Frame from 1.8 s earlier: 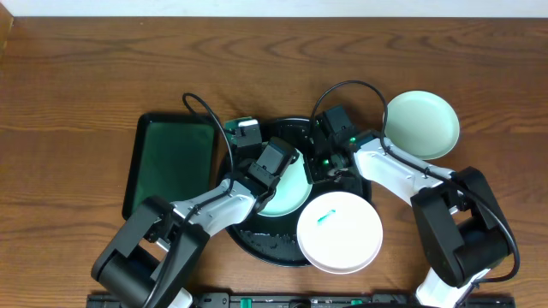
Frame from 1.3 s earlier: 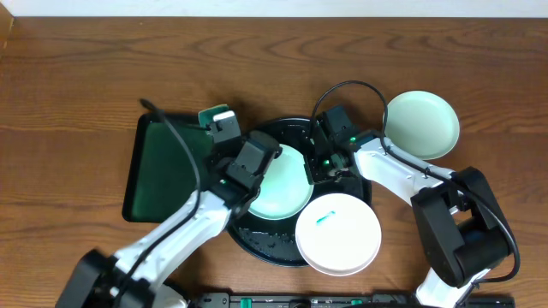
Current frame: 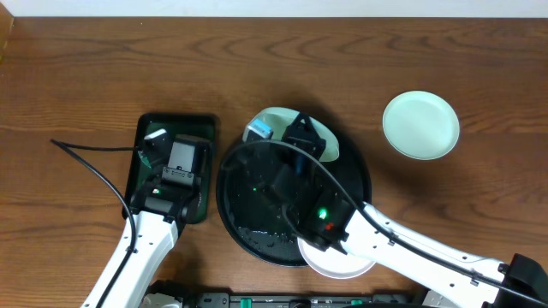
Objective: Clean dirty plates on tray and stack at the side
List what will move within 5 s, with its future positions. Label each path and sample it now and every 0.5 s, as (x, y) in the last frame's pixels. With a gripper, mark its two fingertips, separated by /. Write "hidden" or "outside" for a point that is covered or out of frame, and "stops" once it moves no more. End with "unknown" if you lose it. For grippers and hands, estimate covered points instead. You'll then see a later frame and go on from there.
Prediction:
mint green plate: (293, 135) (301, 145) (304, 136) (343, 121) (406, 106) (424, 121) stops
robot's right gripper: (302, 116)/(302, 116) (309, 124)/(309, 124) (312, 122)/(312, 122) (371, 101)/(371, 101) (478, 113)/(478, 113) (449, 123)/(473, 137) (401, 134)/(437, 146) (372, 183)/(410, 202) (354, 229)/(393, 253) (351, 247)/(380, 271) (355, 252)/(373, 268)

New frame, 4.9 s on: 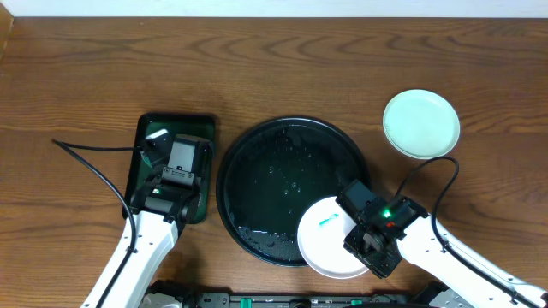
white plate: (340, 237) (333, 232) (317, 220) (302, 175) (283, 172) (284, 175) (282, 172) (292, 173) (292, 172) (286, 177) (281, 181)
green and yellow sponge: (161, 154) (161, 154) (161, 154) (161, 154) (161, 154) (162, 151) (166, 149) (173, 152) (180, 154) (225, 156) (263, 164)
robot's left gripper: (177, 163)/(179, 163) (177, 163)/(179, 162) (177, 163)/(179, 162) (177, 163)/(179, 162) (177, 160)/(179, 159) (181, 148)/(183, 147) (182, 147)/(183, 146) (185, 155)/(186, 154) (186, 143)/(188, 142) (231, 136)/(233, 135) (279, 169)/(280, 169)
robot's right gripper: (356, 252)/(372, 267) (355, 255)/(370, 269) (348, 242)/(348, 242) (341, 165)/(341, 165) (320, 174)/(320, 174) (318, 173)/(318, 173) (320, 178)/(322, 179) (330, 175)/(331, 175) (329, 174)/(329, 174) (316, 175)/(316, 175) (316, 174)/(316, 174)

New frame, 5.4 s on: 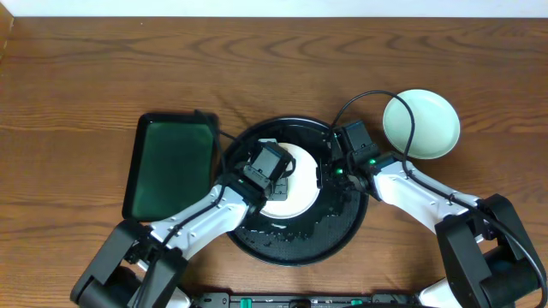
green and yellow sponge: (273, 177) (276, 168) (279, 161) (276, 162) (270, 163) (264, 167) (254, 169) (278, 182) (258, 175) (233, 165) (190, 167)
robot's left gripper: (279, 176)/(281, 176) (254, 149)/(256, 149) (286, 161)/(288, 161) (256, 153)/(258, 153) (262, 151)/(264, 151) (274, 168)/(276, 168) (260, 163)/(262, 163) (287, 184)/(289, 184) (255, 176)/(257, 176) (228, 153)/(230, 152) (178, 157)/(180, 156)
robot's right gripper: (318, 174)/(318, 174) (319, 178)/(319, 178) (319, 178)/(319, 178) (319, 176)/(319, 176) (319, 176)/(319, 176) (321, 176)/(321, 176) (321, 176)/(321, 176) (321, 176)/(321, 176) (320, 176)/(320, 176) (322, 175)/(322, 175) (325, 147)/(329, 147)

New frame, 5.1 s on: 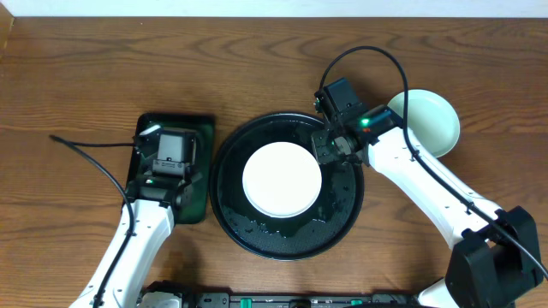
white plate: (282, 180) (281, 180) (280, 181) (279, 184) (281, 178) (286, 164) (291, 144) (289, 144) (298, 144) (314, 145) (377, 114)
green and yellow sponge: (181, 168) (184, 171) (186, 175) (185, 177) (183, 179) stops
robot's left gripper: (174, 159)/(176, 158) (173, 160)/(175, 159) (188, 166)/(190, 165) (180, 179)/(197, 172) (159, 162)/(190, 148) (157, 164)/(189, 149) (157, 167)/(189, 152) stops
robot's right gripper: (321, 150)/(331, 148) (307, 182)/(321, 180) (309, 179)/(315, 178) (311, 176)/(311, 176) (314, 177)/(314, 177) (313, 147)/(313, 147) (300, 128)/(300, 128) (290, 123)/(290, 123) (299, 132)/(299, 132) (345, 121)/(345, 121) (458, 97)/(458, 97)

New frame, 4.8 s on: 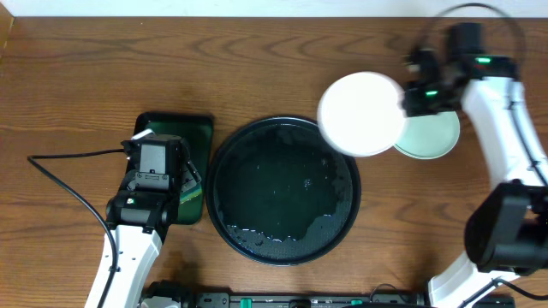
white plate: (362, 114) (400, 113) (426, 116) (423, 121) stops
robot's right gripper: (405, 104)/(405, 104) (484, 124)/(484, 124) (441, 118)/(462, 133) (418, 107)/(456, 124) (363, 135)/(404, 141) (367, 146)/(410, 146) (377, 166)/(418, 160) (392, 179)/(436, 174) (413, 174)/(460, 176) stops

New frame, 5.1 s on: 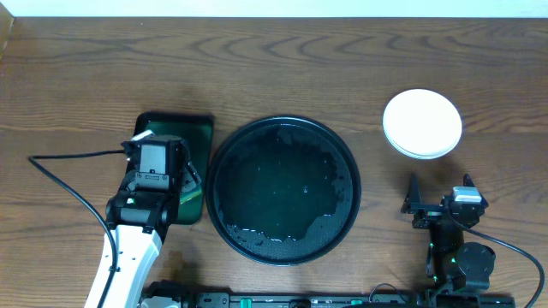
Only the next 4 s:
robot's left gripper: (156, 171)/(189, 156) (155, 181)/(191, 174) (160, 173)/(199, 182) (156, 168)/(194, 172) (147, 171)/(185, 169) stops

